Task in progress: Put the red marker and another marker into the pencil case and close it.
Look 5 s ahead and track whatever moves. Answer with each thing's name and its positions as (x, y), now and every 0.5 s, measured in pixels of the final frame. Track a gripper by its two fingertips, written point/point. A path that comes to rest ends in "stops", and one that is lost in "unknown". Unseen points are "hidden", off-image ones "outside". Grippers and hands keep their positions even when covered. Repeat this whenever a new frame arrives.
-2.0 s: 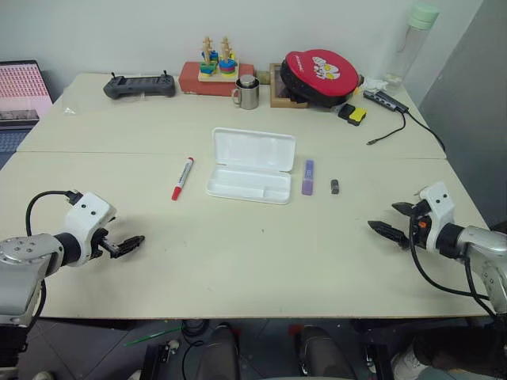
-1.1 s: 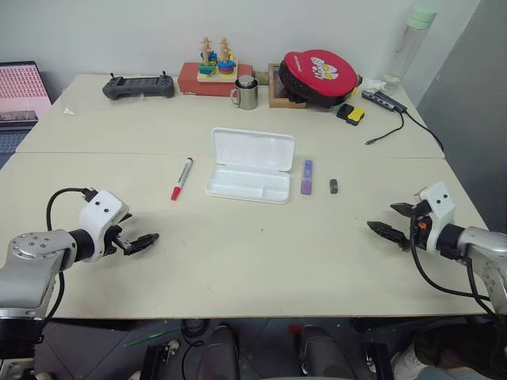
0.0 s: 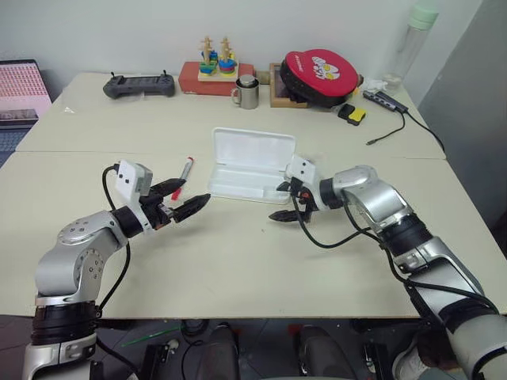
white plastic pencil case: (250, 166) (250, 166) (251, 167) (246, 176) (240, 187) (234, 196) stops
red and white marker: (182, 178) (182, 178) (182, 178) (182, 178) (182, 178) (182, 178) (182, 178) (181, 178) (177, 177) (193, 182) (225, 191)
left gripper: (211, 195)/(186, 180) (223, 210)/(203, 188) (224, 208)/(204, 187) (207, 205)/(184, 189) (186, 202)/(159, 191) (167, 192)/(135, 187) (182, 189)/(153, 183) (187, 186)/(167, 180) (181, 183)/(170, 180) (193, 188)/(186, 184) (221, 197)/(217, 190)
right gripper: (269, 216)/(276, 189) (263, 215)/(269, 192) (263, 205)/(266, 198) (255, 210)/(258, 195) (245, 216)/(248, 191) (232, 206)/(240, 169) (237, 185)/(250, 151) (241, 172)/(258, 139) (247, 170)/(263, 136) (258, 176)/(274, 142) (274, 189)/(289, 154)

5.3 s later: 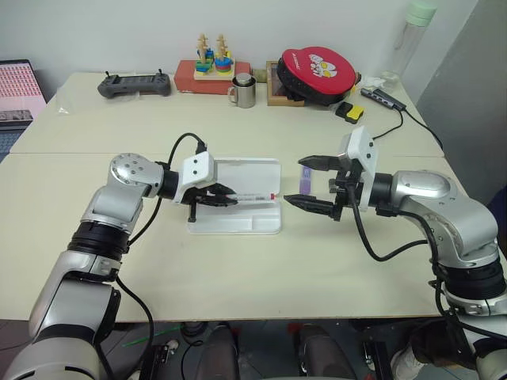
red and white marker: (244, 197) (241, 208) (240, 211) stops
purple highlighter: (307, 177) (307, 177) (307, 177) (307, 177) (307, 177) (308, 173) (268, 154) (230, 185) (221, 216) (217, 221) (217, 223)
left gripper: (238, 202)/(236, 193) (251, 203)/(246, 187) (270, 196)/(262, 168) (284, 188)/(273, 156) (288, 182)/(274, 150) (286, 176)/(270, 145) (239, 199)/(221, 170) (190, 228)/(171, 201) (181, 237)/(161, 208) (185, 236)/(165, 207) (205, 230)/(186, 201)
right gripper: (283, 197)/(298, 161) (293, 191)/(310, 162) (305, 181)/(325, 161) (307, 178)/(328, 166) (296, 184)/(316, 180) (301, 183)/(315, 179) (270, 168)/(281, 159) (236, 198)/(243, 185) (226, 226)/(232, 212) (220, 229)/(225, 213) (225, 207)/(236, 182)

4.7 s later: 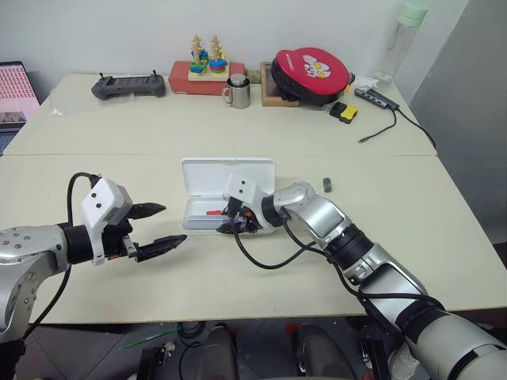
white plastic pencil case: (234, 196) (234, 196) (234, 196) (234, 196) (234, 196) (234, 196) (234, 196) (234, 196) (234, 196) (232, 198) (227, 204)
small dark gray eraser: (332, 186) hidden hidden (332, 185) (321, 188) (266, 226) (257, 219) (263, 224) stops
left gripper: (187, 236)/(166, 207) (216, 226)/(199, 197) (266, 208)/(249, 179) (297, 197)/(280, 167) (286, 203)/(269, 172) (224, 242)/(215, 211) (222, 241)/(211, 209) (224, 236)/(212, 205) (207, 214)/(187, 190) (191, 200)/(167, 180) (185, 197)/(159, 177)
right gripper: (215, 230)/(221, 212) (231, 192)/(246, 161) (287, 193)/(305, 179) (325, 191)/(338, 188) (319, 193)/(327, 189) (269, 230)/(271, 222) (260, 222)/(261, 215) (264, 228)/(268, 211) (242, 172)/(247, 159) (237, 152)/(241, 145) (236, 170)/(238, 165)

